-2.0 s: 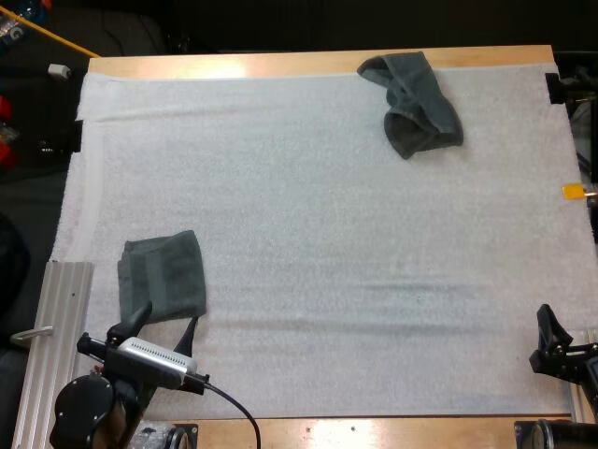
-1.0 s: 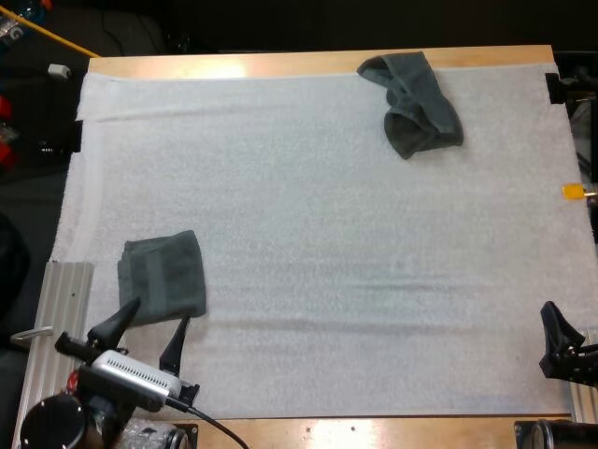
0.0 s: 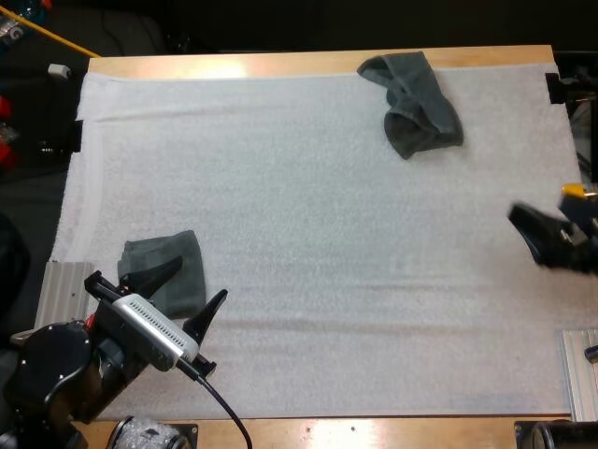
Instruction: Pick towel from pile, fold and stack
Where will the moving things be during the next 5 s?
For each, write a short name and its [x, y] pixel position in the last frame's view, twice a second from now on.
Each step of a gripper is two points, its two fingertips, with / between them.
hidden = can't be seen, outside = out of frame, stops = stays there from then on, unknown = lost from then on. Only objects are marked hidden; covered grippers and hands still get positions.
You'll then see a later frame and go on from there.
dark gray towel: [415, 105] [415, 105] [415, 105] [415, 105] [415, 105] [413, 104] [447, 122] [449, 191] [390, 303] [349, 305] [332, 256]
robot's left gripper: [182, 265]/[222, 292] [182, 265]/[222, 292] [182, 265]/[222, 292] [182, 265]/[222, 292] [182, 265]/[223, 292] [190, 258]/[230, 284] [173, 250]/[216, 279] [168, 249]/[212, 279] stops
robot's right gripper: [506, 204]/[560, 179] [455, 129]/[509, 116] [442, 103]/[483, 95] [434, 129]/[463, 123] [456, 114]/[463, 113] [455, 106]/[455, 106] [474, 54]/[474, 54] [468, 116]/[468, 116] [420, 243]/[421, 243] [345, 204]/[345, 203] [349, 119]/[356, 114]

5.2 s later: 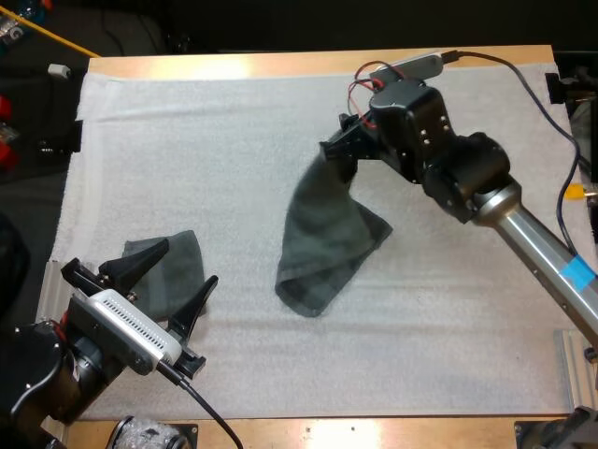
dark gray towel: [327, 234] [327, 229] [327, 229] [327, 229] [326, 230] [322, 231] [318, 231] [311, 227] stops
robot's left gripper: [168, 249]/[212, 279] [168, 249]/[212, 279] [173, 295]/[213, 321] [178, 322]/[215, 348] stops
robot's right gripper: [347, 120]/[384, 96] [372, 175]/[398, 155] [366, 216]/[386, 204] [358, 241]/[378, 233] [361, 233]/[379, 227] [360, 226]/[361, 226] [276, 190]/[280, 188] [260, 215]/[293, 195] [298, 259]/[329, 240] [306, 318]/[324, 303] [307, 315]/[321, 304]

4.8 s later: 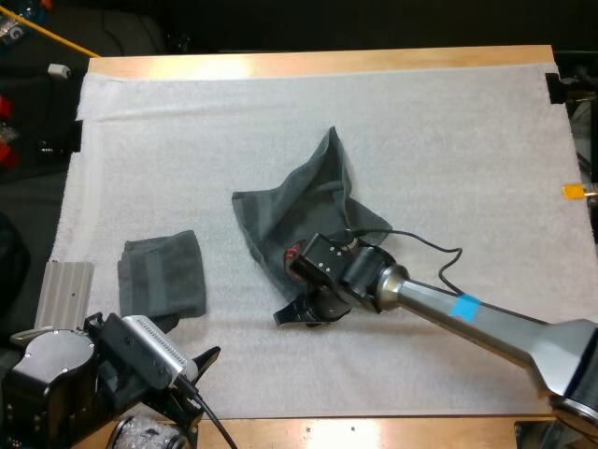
dark gray towel: [311, 227] [311, 227] [328, 235] [345, 243] [363, 251] [364, 253] [365, 254] [363, 258] [361, 261] [360, 276] [369, 344]
robot's left gripper: [178, 322]/[216, 348] [178, 322]/[216, 348] [178, 322]/[216, 348] [180, 314]/[217, 342] [230, 297]/[258, 332] [285, 273]/[310, 300] [295, 287]/[322, 304] [301, 293]/[316, 302] [303, 297]/[306, 298] [283, 288]/[285, 289] [281, 335]/[284, 337]
robot's right gripper: [303, 311]/[317, 300] [307, 311]/[321, 300] [330, 299]/[332, 297] [390, 291]/[391, 289] [434, 325]/[436, 323] [440, 329]/[441, 328] [440, 329]/[441, 328] [439, 329]/[441, 328] [432, 321]/[433, 320] [442, 301]/[443, 300] [447, 323]/[449, 322]

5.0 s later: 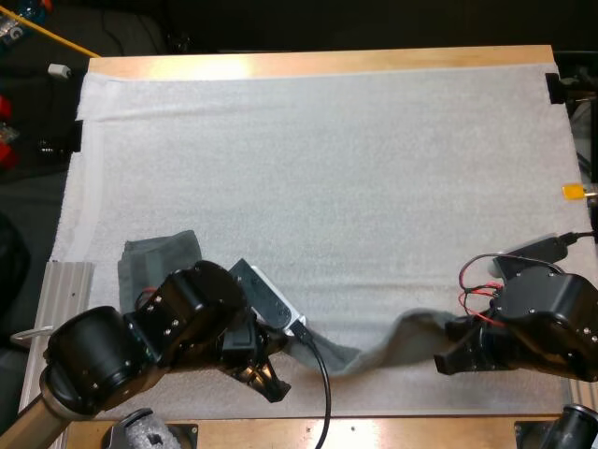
dark gray towel: [369, 344] [353, 332] [347, 295] [345, 263] stops
robot's left gripper: [281, 335]/[284, 337] [278, 264]/[281, 266] [274, 210]/[276, 210] [285, 182]/[287, 183] [277, 172]/[304, 177] [259, 167]/[295, 174] [218, 207]/[258, 218] [205, 268]/[245, 278] [217, 302]/[253, 309] [219, 308]/[255, 314] [220, 308]/[255, 315]
robot's right gripper: [447, 323]/[449, 322] [425, 278]/[427, 277] [413, 220]/[414, 220] [417, 194]/[419, 194] [390, 179]/[425, 178] [398, 177]/[445, 164] [445, 231]/[498, 213] [448, 305]/[500, 285] [424, 333]/[453, 329] [416, 337]/[442, 341] [416, 329]/[422, 330]

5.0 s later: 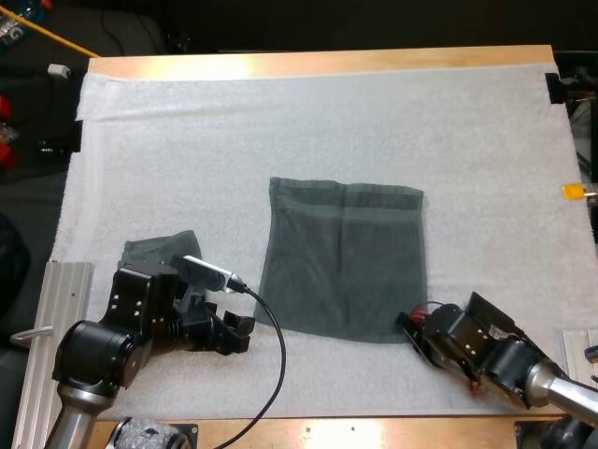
dark gray towel: [344, 261] [345, 261] [349, 262] [350, 263] [350, 264] [350, 273] [350, 281] [348, 287] [347, 277] [346, 267] [346, 261]
robot's left gripper: [220, 308]/[255, 315] [224, 301]/[259, 310] [249, 306]/[280, 311] [261, 313]/[291, 313] [276, 318]/[298, 316] [286, 322]/[286, 322] [284, 366]/[285, 366] [293, 298]/[293, 298] [289, 251]/[289, 250] [287, 232]/[287, 232] [292, 223]/[302, 208]
robot's right gripper: [415, 329]/[423, 332] [425, 326]/[425, 326] [435, 334]/[435, 334] [435, 334]/[435, 334] [435, 334]/[435, 334] [431, 340]/[431, 340] [434, 355]/[434, 355] [420, 302]/[421, 303] [429, 249]/[429, 249] [424, 233]/[424, 233] [401, 190]/[433, 199]

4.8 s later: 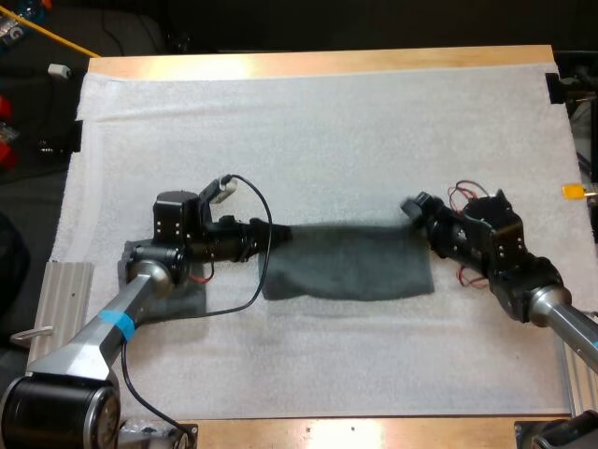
dark gray towel: [346, 261] [346, 261] [346, 260] [346, 260] [346, 260] [346, 260] [346, 260] [365, 263] [396, 267] [419, 268] [394, 268]
robot's left gripper: [285, 234]/[297, 222] [282, 209]/[294, 199] [243, 246]/[265, 242] [216, 305]/[247, 302] [222, 309]/[251, 307] [222, 313]/[251, 310] [222, 315]/[251, 312] [221, 320]/[251, 318] [227, 323]/[255, 322] stops
robot's right gripper: [404, 200]/[429, 214] [410, 202]/[452, 201] [438, 235]/[486, 225] [476, 222]/[527, 215] [466, 225]/[504, 225] [447, 234]/[480, 236] [407, 243]/[437, 246] [408, 256]/[421, 258] [478, 263]/[479, 263] [466, 256]/[467, 256] [382, 263]/[383, 263]

